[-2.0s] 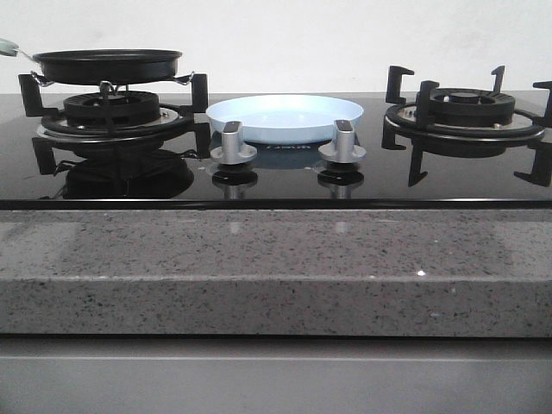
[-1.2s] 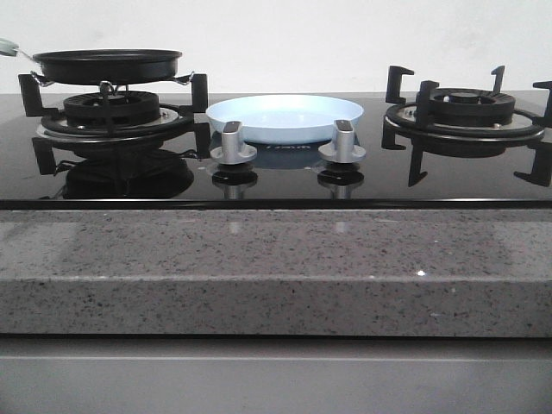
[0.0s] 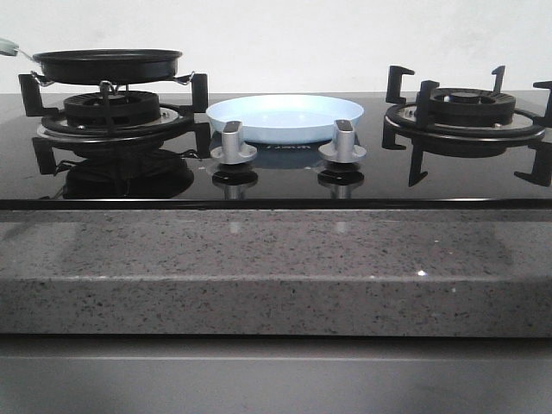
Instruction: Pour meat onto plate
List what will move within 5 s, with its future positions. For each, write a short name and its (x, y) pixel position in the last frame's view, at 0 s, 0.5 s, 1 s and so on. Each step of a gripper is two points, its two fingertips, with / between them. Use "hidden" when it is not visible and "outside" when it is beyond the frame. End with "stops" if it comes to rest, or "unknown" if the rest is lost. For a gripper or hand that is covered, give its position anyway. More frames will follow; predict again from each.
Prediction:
light blue plate: (285, 118) (285, 118) (285, 118) (285, 118) (285, 118) (285, 118) (285, 118) (285, 118) (284, 118) (277, 123) (268, 44)
robot's right gripper: outside outside outside outside outside outside (361, 38)/(396, 45) (335, 94)/(361, 98) (338, 111)/(354, 113) (334, 108)/(336, 109) (339, 25)/(341, 26)

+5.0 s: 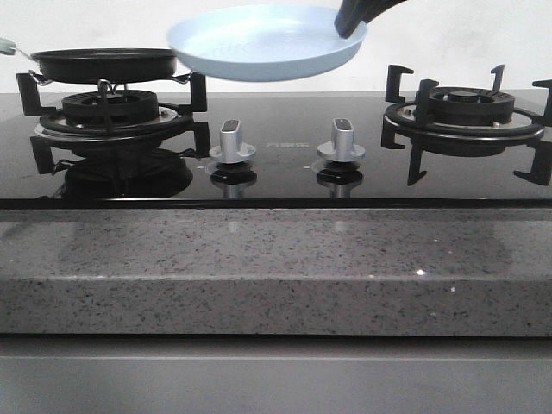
light blue plate: (267, 42) (283, 99) (286, 121) stops
black frying pan: (106, 66) (106, 66) (106, 66) (106, 66) (106, 66) (106, 66) (106, 66) (106, 66) (106, 66) (108, 62) (147, 45)
robot's right gripper: (338, 25)/(340, 25) (363, 65)/(365, 66) (363, 90)/(365, 90) stops

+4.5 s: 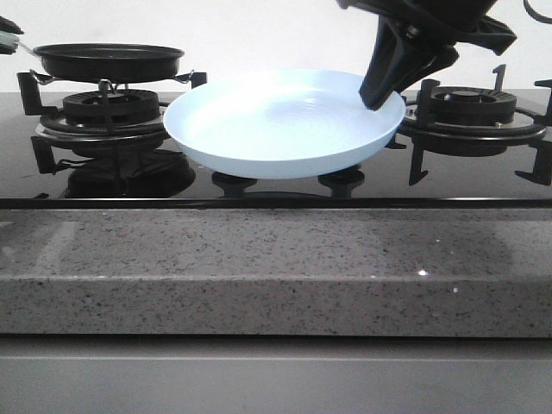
black frying pan: (108, 62) (147, 45) (186, 28) (224, 16) (236, 12) (214, 8) (191, 6) (168, 4) (130, 16) (101, 26) (106, 57)
brown meat pieces: hidden hidden hidden (225, 26) (242, 58) (240, 102) (242, 114) (244, 125) (245, 129) stops

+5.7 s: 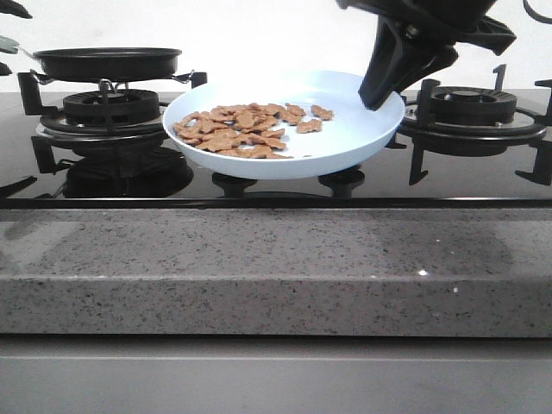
light blue plate: (284, 124) (284, 124) (284, 124) (284, 124) (284, 124) (286, 106) (288, 83) (286, 119) stops
brown meat pieces: (245, 129) (245, 129) (245, 129) (245, 129) (245, 129) (252, 111) (260, 88) (261, 120) stops
robot's right gripper: (362, 90)/(364, 91) (362, 90)/(364, 91) (362, 90)/(364, 91) (362, 90)/(364, 91) (362, 90)/(364, 91) (378, 18)/(380, 19) (353, 44)/(355, 44) (342, 103)/(345, 104) (349, 57)/(377, 62) outside outside

